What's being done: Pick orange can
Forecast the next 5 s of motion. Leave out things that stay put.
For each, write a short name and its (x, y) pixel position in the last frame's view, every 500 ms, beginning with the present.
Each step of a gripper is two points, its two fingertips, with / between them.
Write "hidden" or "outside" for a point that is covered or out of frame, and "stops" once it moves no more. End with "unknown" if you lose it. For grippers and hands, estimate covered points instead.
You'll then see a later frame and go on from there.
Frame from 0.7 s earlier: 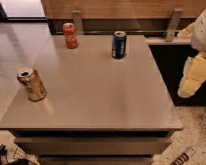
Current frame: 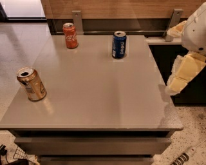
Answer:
robot gripper: (168, 92)/(168, 32) (139, 90)/(143, 33) (117, 88)/(125, 36) (105, 88)/(115, 39) (94, 90)/(106, 43) (77, 93)/(91, 47) (60, 95)/(75, 51) (46, 100)/(61, 56) (33, 104)/(48, 60) (22, 106)/(34, 65) (18, 99)/(27, 70)

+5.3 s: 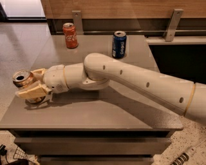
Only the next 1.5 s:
orange can: (29, 87) (29, 82) (28, 78) (28, 75)
robot gripper: (17, 94)/(25, 73) (17, 90)/(26, 69) (17, 86)/(26, 65) (17, 83)/(26, 62)

